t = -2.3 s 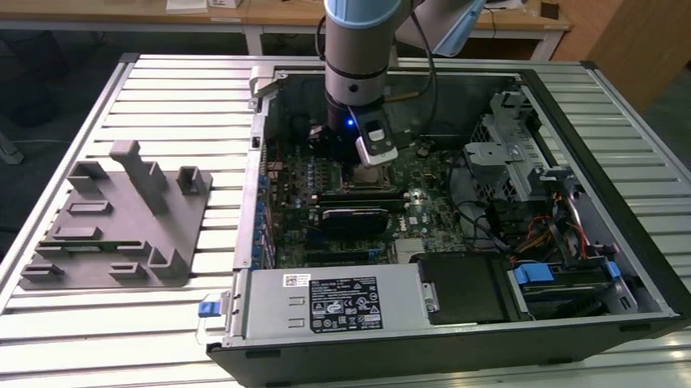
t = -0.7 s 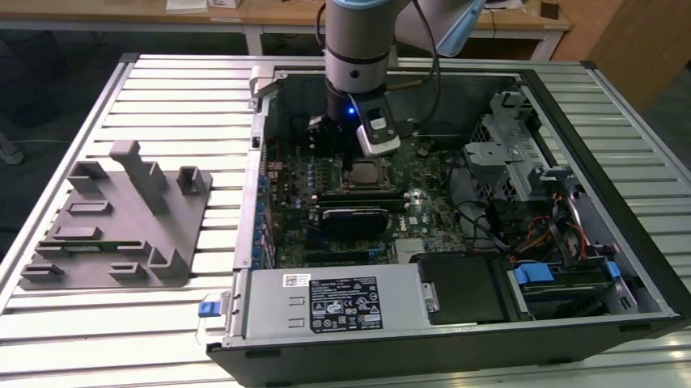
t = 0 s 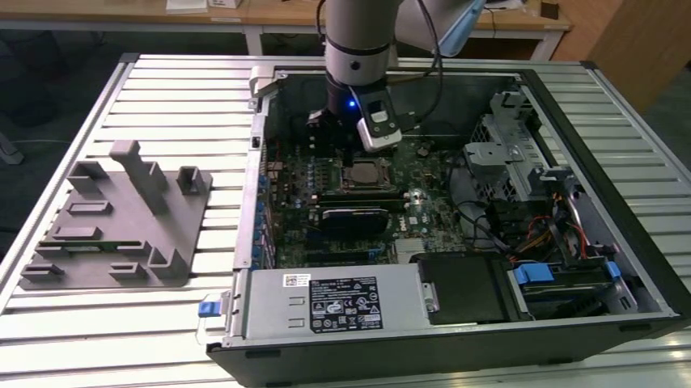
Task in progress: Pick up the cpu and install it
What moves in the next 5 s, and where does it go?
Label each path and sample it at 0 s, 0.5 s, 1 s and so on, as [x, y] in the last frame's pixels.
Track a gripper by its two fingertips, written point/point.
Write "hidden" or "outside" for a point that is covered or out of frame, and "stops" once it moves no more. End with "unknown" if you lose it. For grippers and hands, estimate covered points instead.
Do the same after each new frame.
gripper: [348, 162]/[347, 162] [348, 161]/[347, 161] [351, 161]/[351, 161] [357, 161]/[357, 161] [363, 161]/[363, 161] stops

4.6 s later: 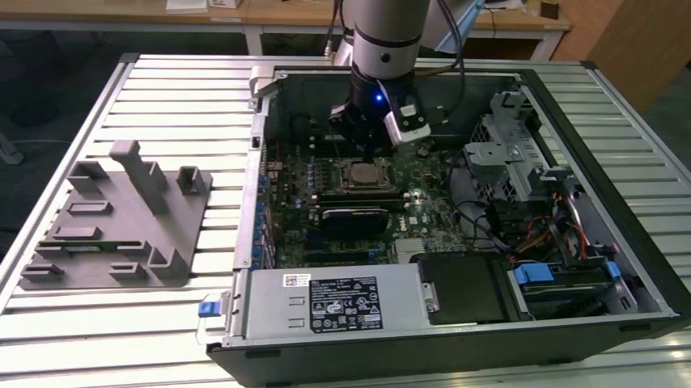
gripper: [367, 159]/[367, 159] [367, 159]/[367, 158] [367, 159]/[367, 158] [365, 159]/[364, 159] [359, 159]/[359, 159] [352, 159]/[352, 159] [345, 159]/[345, 159] [340, 159]/[339, 159] [334, 159]/[334, 159] [330, 159]/[330, 159] [327, 158]/[326, 158]

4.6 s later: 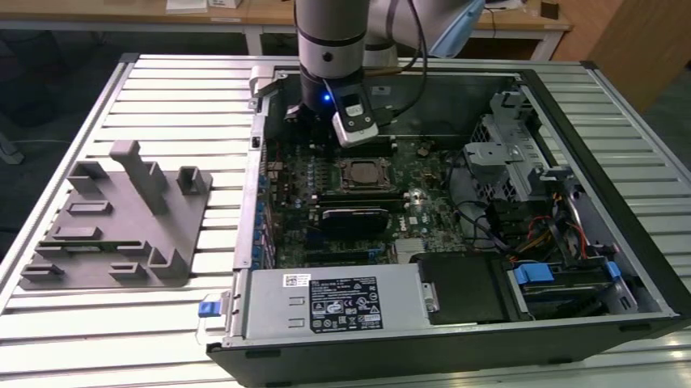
gripper: [329, 159]/[329, 159] [326, 158]/[326, 158] [324, 154]/[324, 153] [323, 147]/[323, 147] [323, 142]/[322, 142] [323, 138]/[322, 138] [322, 136]/[322, 136] [323, 136]/[323, 136] [328, 136]/[327, 135] [333, 135]/[333, 135] [340, 135]/[339, 135]

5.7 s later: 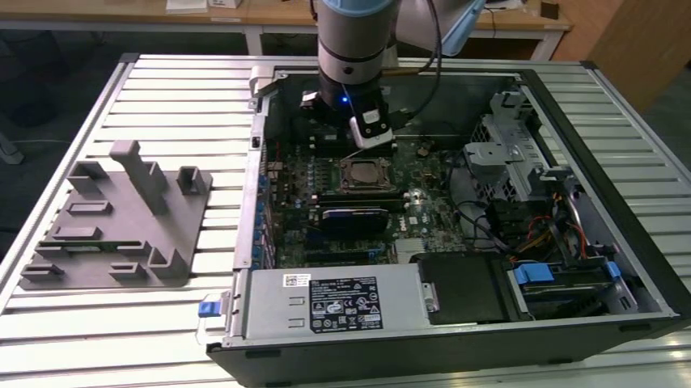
gripper: [342, 135]/[341, 135] [343, 136]/[343, 136] [348, 136]/[348, 136] [351, 137]/[350, 137] [351, 139]/[350, 139] [353, 141]/[352, 140] [354, 142]/[354, 142] [355, 142]/[355, 142] stops

